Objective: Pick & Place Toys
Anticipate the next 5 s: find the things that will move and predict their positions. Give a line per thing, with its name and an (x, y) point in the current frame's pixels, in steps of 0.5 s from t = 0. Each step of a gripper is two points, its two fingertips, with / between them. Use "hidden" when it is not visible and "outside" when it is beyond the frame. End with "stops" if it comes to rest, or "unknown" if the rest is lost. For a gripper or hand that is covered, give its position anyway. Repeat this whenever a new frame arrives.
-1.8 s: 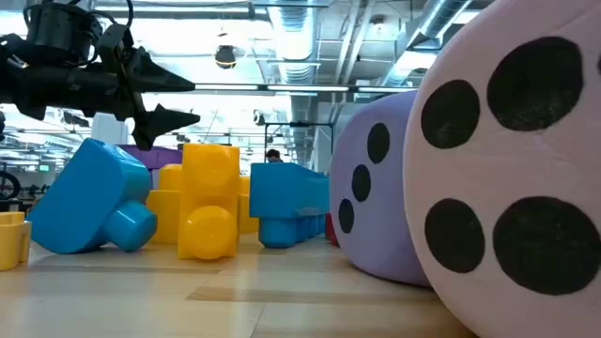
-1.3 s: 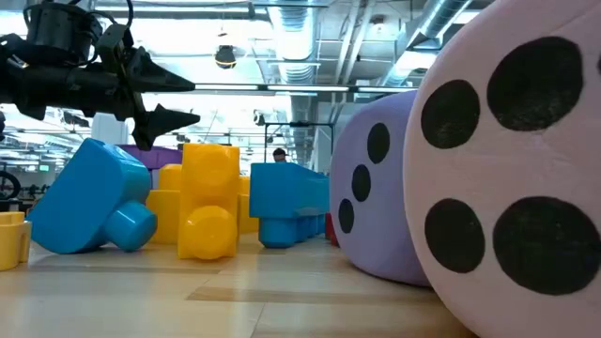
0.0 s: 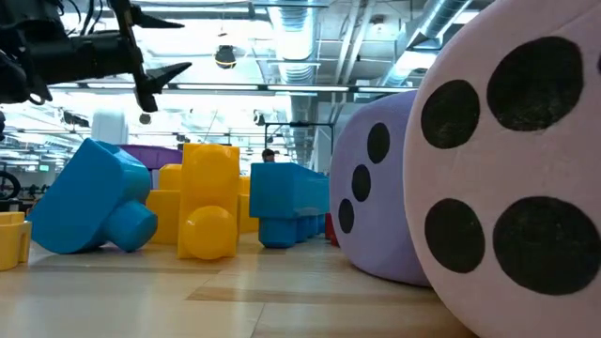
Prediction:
robot's left gripper: (191, 61)/(184, 26) (195, 22)/outside (231, 18)/outside (237, 37)/outside (238, 44)/(235, 6) (239, 44)/(235, 6) (239, 44)/(235, 6) (239, 44)/(235, 6) (239, 44)/(235, 6) (239, 44)/(235, 6) (240, 40)/(236, 1)
robot's right gripper: (476, 21)/(458, 74) outside/(484, 7) outside/(471, 21) outside/(449, 11) (533, 8)/(555, 59) (580, 61)/outside (533, 97)/(575, 120) (542, 149)/(584, 165) (546, 173)/(587, 184) (547, 185)/(585, 194) (562, 216)/(597, 223)

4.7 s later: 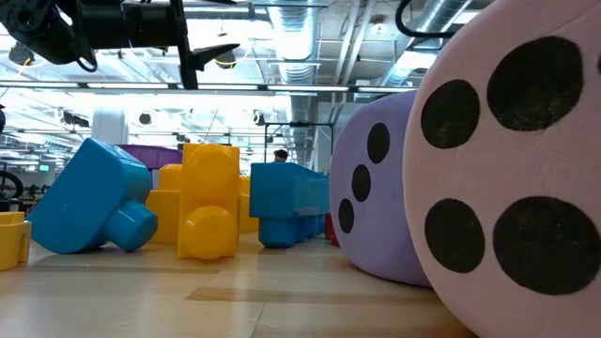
red block: (346, 229) (346, 229) (327, 230) stops
robot's right gripper: (565, 213)/outside (563, 218)/(578, 221) (522, 122)/(531, 127) (484, 76)/(492, 79) (444, 87)/(449, 90) (434, 140)/(441, 144) (421, 132)/(439, 144) (437, 63)/(452, 81) (439, 57)/(457, 68) (490, 136)/(521, 145) (512, 155)/(551, 164)

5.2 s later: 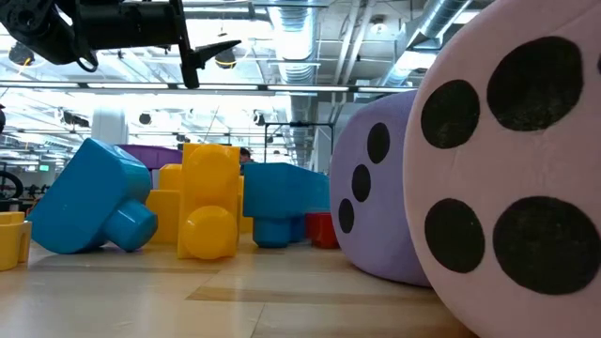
robot's left gripper: (241, 38)/outside (243, 35)/outside (243, 35)/outside (243, 35)/outside (243, 29)/outside (243, 26)/outside (243, 26)/outside (242, 16)/outside (240, 3)/outside (241, 9)/outside (244, 16)/outside
robot's right gripper: (512, 156)/(551, 164) (523, 201)/(572, 205) (500, 226)/(555, 233) (477, 230)/(529, 233) (480, 255)/(534, 251) (482, 238)/(529, 237) (402, 98)/(444, 100) (405, 114)/(437, 106) (418, 133)/(450, 123) (400, 130)/(434, 120) (320, 37)/(333, 66)

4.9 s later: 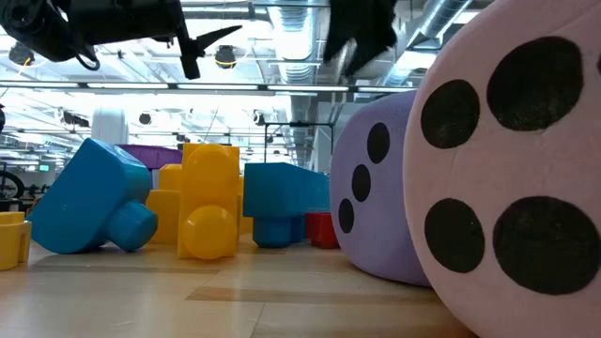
robot's left gripper: (242, 22)/outside outside outside outside (261, 6)/outside stops
robot's right gripper: (323, 70)/(343, 84) outside/(370, 51) (391, 34)/(351, 67) (372, 143)/(325, 142) (356, 172)/(293, 162) (345, 185)/(280, 173) (330, 198)/(275, 186) (325, 207)/(279, 194) (332, 208)/(281, 197) (344, 210)/(291, 201) (325, 207)/(291, 200)

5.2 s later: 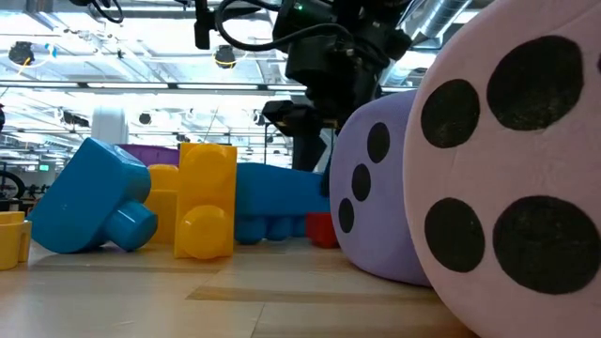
long blue block: (281, 200) (285, 157) (334, 1) hidden hidden hidden hidden hidden (209, 84) (184, 160) hidden
robot's left gripper: (261, 6)/outside (261, 6)/outside outside outside outside outside outside outside (223, 58)/(234, 51) (217, 77)/(234, 66) (232, 77)/(228, 52)
robot's right gripper: (320, 206)/(298, 202) (312, 157)/(303, 159) outside/(336, 1) outside outside outside outside outside outside outside outside

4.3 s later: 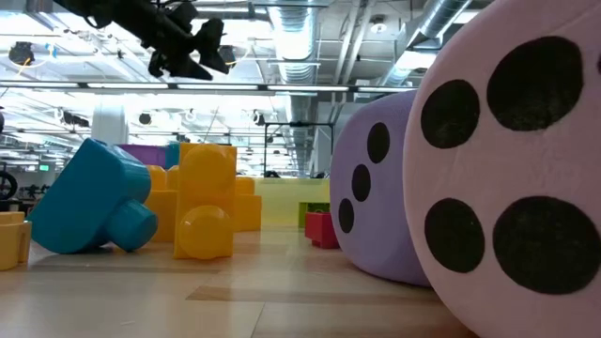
small yellow block: hidden hidden hidden hidden hidden hidden hidden hidden (214, 130) (191, 110) (190, 121)
robot's left gripper: (213, 78)/(228, 71) (247, 56)/(249, 28) (202, 130)/(193, 109) (169, 194)/(161, 175) (178, 220)/(169, 211) (224, 228)/(222, 228) (212, 242)/(206, 248) (211, 232)/(209, 233) (234, 133)/(237, 132) (198, 114)/(209, 116) (198, 124)/(210, 125)

